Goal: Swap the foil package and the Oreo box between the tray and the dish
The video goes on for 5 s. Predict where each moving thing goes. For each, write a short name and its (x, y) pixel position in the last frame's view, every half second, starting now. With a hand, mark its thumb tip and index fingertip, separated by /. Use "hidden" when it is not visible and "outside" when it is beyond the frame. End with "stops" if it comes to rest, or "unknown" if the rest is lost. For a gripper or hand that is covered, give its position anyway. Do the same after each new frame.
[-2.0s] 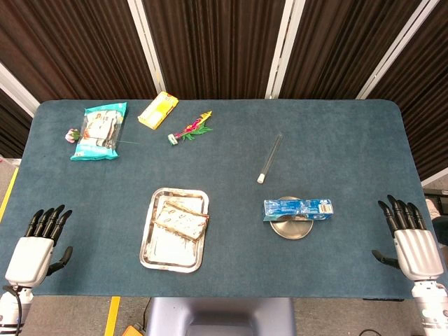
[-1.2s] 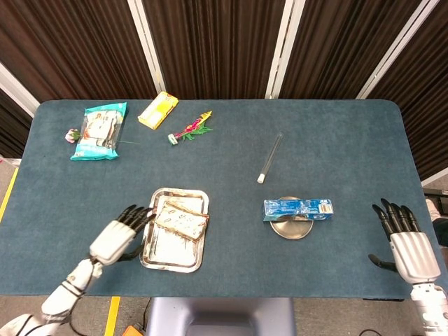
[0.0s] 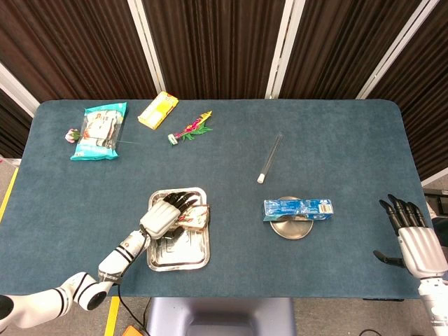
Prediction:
foil package: (186, 216) (186, 213) (204, 176) (216, 162) (228, 173) stops
blue Oreo box: (298, 209) (298, 209) (298, 209) (298, 209) (298, 209) (298, 209) (298, 209) (296, 215) (267, 232) (246, 248) (246, 248)
left robot hand: (182, 228)/(197, 200) (186, 223)/(194, 205) (204, 186)/(211, 167) (217, 169)/(225, 147) (233, 182)/(250, 153) (175, 230)/(193, 200) (107, 238)/(115, 203) (104, 234)/(111, 199) (101, 232)/(107, 196) (97, 232)/(104, 196) (97, 228)/(103, 192)
right robot hand: (374, 252)/(380, 201) (377, 252)/(384, 201) (380, 246)/(391, 196) (385, 237)/(398, 188) (379, 239)/(389, 189) (330, 228)/(325, 179) (307, 226)/(295, 191) (299, 224)/(293, 199) (275, 242)/(265, 215) (259, 257)/(235, 215) (269, 211)/(259, 159)

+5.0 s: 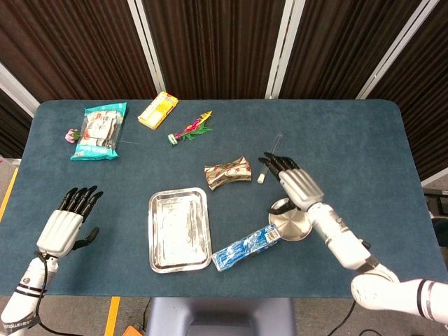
foil package: (228, 173) (228, 173) (227, 173) (229, 175) (233, 178) (290, 204) (293, 212) stops
left robot hand: (97, 228)/(103, 192) (90, 218)/(94, 182) (88, 215)/(91, 179) (85, 216)/(87, 180) (89, 221)/(92, 185) (106, 231)/(115, 195) (109, 234)/(118, 200) (127, 248)/(140, 213) (179, 269)/(197, 234) (229, 278)/(250, 245) (244, 260)/(258, 227)
right robot hand: (269, 211)/(259, 159) (242, 181)/(232, 139) (237, 185)/(230, 155) (235, 185)/(230, 165) (242, 188)/(236, 167) (299, 215)/(296, 191) (301, 223)/(297, 192) (318, 231)/(310, 186) (360, 244)/(369, 193) (370, 248)/(382, 197) (372, 249)/(382, 197)

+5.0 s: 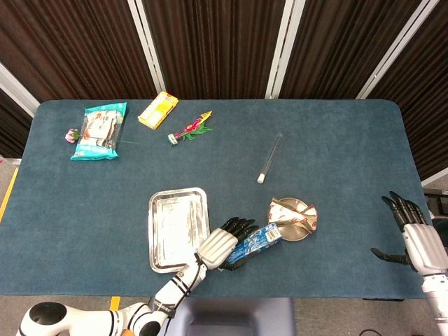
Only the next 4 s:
blue Oreo box: (248, 246) (247, 245) (249, 246) (208, 215) (180, 213) (180, 221) (174, 232) stops
left robot hand: (244, 260)/(258, 227) (246, 256)/(258, 225) (253, 253)/(256, 230) (206, 228)/(211, 203) (178, 225)/(183, 198) (178, 234)/(183, 197) (179, 239)/(185, 201) (142, 238)/(144, 201) (82, 237)/(76, 200)
right robot hand: (372, 249)/(382, 197) (371, 249)/(381, 197) (370, 250)/(379, 198) (367, 253)/(374, 200) (363, 253)/(369, 202) (363, 255)/(370, 203) (362, 258)/(367, 206) (367, 258)/(373, 206) (370, 259)/(376, 208)

